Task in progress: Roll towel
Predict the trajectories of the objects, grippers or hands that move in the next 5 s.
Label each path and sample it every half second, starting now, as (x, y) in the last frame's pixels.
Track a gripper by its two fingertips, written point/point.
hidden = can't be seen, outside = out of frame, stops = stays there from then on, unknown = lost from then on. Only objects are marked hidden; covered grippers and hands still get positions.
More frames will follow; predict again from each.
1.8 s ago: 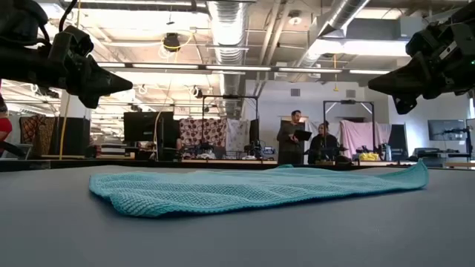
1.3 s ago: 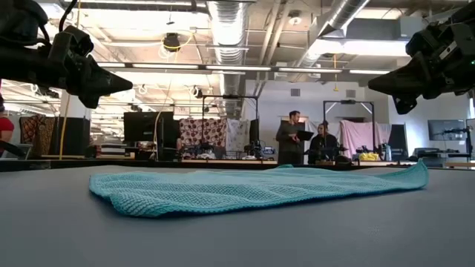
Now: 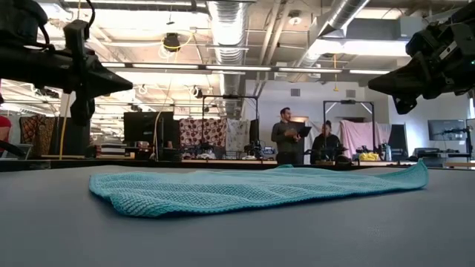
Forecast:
left gripper: (133, 86)/(132, 84) (134, 65)/(133, 62) (114, 55)/(118, 54) (82, 64)/(97, 66) (71, 61)/(91, 69) (54, 48)/(77, 57) (52, 53)/(85, 62) (69, 151)/(128, 148) (98, 204)/(149, 193) (126, 201)/(152, 190) (98, 174)/(109, 166)
right gripper: (368, 85)/(369, 82) (365, 57)/(367, 55) (343, 27)/(344, 24) (276, 12)/(278, 8) (227, 27)/(228, 23) (254, 58)/(251, 52) (303, 104)/(297, 99) (338, 116)/(331, 111) (354, 106)/(347, 101) (371, 86)/(365, 82) (397, 88)/(390, 86)

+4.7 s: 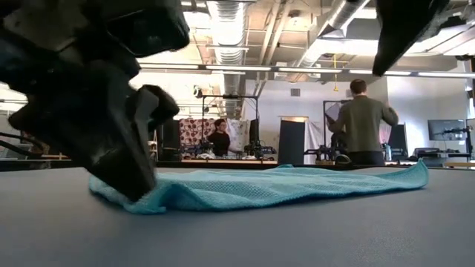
turquoise towel: (249, 186) (249, 187) (249, 187) (249, 187) (249, 187) (245, 188) (238, 188) (237, 189) (237, 165) (237, 104) (256, 159)
left gripper: (137, 201)/(151, 188) (73, 156)/(82, 151) (162, 146)/(171, 139) (137, 191)/(161, 181) (129, 221)/(152, 203) (116, 218)/(129, 204) (70, 216)/(88, 198) (66, 218)/(84, 198) (64, 219)/(82, 199) outside outside
right gripper: (379, 76)/(373, 73) (409, 96)/(402, 94) (413, 99)/(405, 96) (422, 97)/(412, 96) (446, 123)/(434, 122) (452, 149)/(435, 147) (443, 158)/(416, 154) (442, 176)/(417, 173) (430, 176)/(420, 177) outside (398, 70)/(389, 68)

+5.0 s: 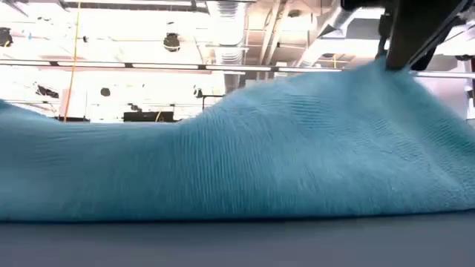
turquoise towel: (256, 159) (239, 178) (230, 171) (234, 175) (235, 178) (236, 180) stops
left gripper: outside (42, 136)/(48, 131) (64, 112)/(70, 107) (86, 131)/(92, 126) (88, 131)/(94, 128) (89, 132)/(96, 129) (91, 133)/(97, 131) (96, 126)/(102, 123) (102, 145)/(107, 141) (102, 149)/(107, 145) (96, 154)/(102, 151)
right gripper: (398, 70)/(389, 68) (387, 136)/(381, 133) (390, 147)/(383, 144) (370, 145)/(364, 142) (367, 150)/(362, 146) (363, 154)/(360, 150) (360, 158)/(358, 154) (351, 117)/(345, 113) (364, 119)/(358, 116) (409, 113)/(401, 108) (420, 154)/(408, 148)

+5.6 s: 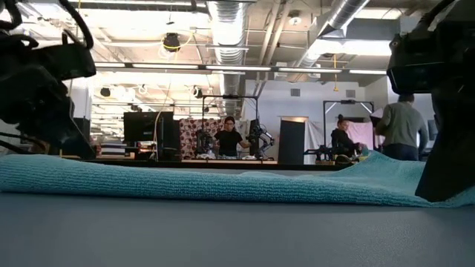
turquoise towel: (239, 183) (239, 183) (239, 183) (239, 183) (239, 184) (233, 185) (195, 185) (200, 185) (215, 186) (215, 187) (195, 190)
left gripper: (89, 161)/(96, 157) (106, 116)/(112, 114) outside (61, 144)/(69, 139) (24, 172)/(35, 167) (6, 188)/(19, 182) outside (105, 96)/(110, 92) (100, 123)/(107, 118) (92, 167)/(103, 163) (62, 189)/(76, 183)
right gripper: (432, 202)/(417, 195) (432, 202)/(417, 195) (432, 202)/(416, 195) (432, 202)/(416, 195) (432, 202)/(416, 195) (426, 201)/(410, 194) (384, 190)/(375, 186) (355, 157)/(349, 154) (364, 146)/(359, 143) (377, 158)/(371, 155) (370, 167)/(364, 164)

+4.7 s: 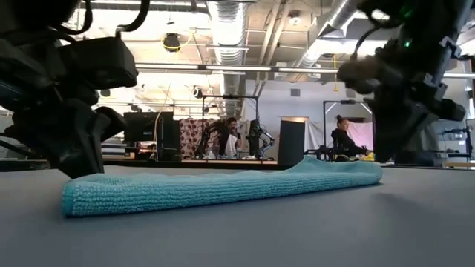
turquoise towel: (215, 187) (174, 194) (148, 197) (170, 196) (192, 196) (205, 194) stops
left gripper: (89, 185)/(101, 180) (36, 193)/(52, 186) (0, 194)/(0, 185) (0, 186)/(0, 179) (0, 178)/(0, 172) (17, 148)/(26, 142) (55, 146)/(66, 142) (39, 184)/(49, 181) (19, 188)/(30, 185) (47, 136)/(54, 133) (60, 133)/(67, 131)
right gripper: (382, 163)/(376, 160) (357, 172)/(353, 169) (304, 153)/(299, 150) (304, 162)/(299, 159) (305, 171)/(299, 168) (290, 155)/(285, 152) (316, 133)/(311, 130) (413, 153)/(407, 150) (391, 168)/(384, 165) (385, 173)/(381, 171) (396, 167)/(391, 165)

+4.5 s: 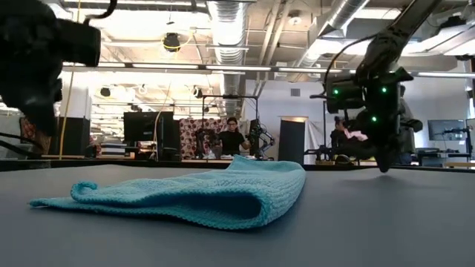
left gripper: (47, 136)/(54, 133) (60, 133)/(67, 131) (54, 133)/(61, 131) (32, 129)/(37, 126) (9, 124)/(13, 121) (11, 136)/(42, 131) (30, 159)/(105, 153) (21, 181)/(100, 169) (11, 203)/(95, 185) (13, 216)/(90, 195) (30, 214)/(85, 197)
right gripper: (385, 173)/(381, 171) (396, 167)/(391, 165) (403, 175)/(399, 173) (396, 131)/(391, 126) (390, 87)/(383, 79) (371, 99)/(354, 85) (343, 148)/(312, 125) (301, 161)/(277, 141) (258, 173)/(242, 157) (237, 190)/(225, 176) (249, 212)/(233, 198)

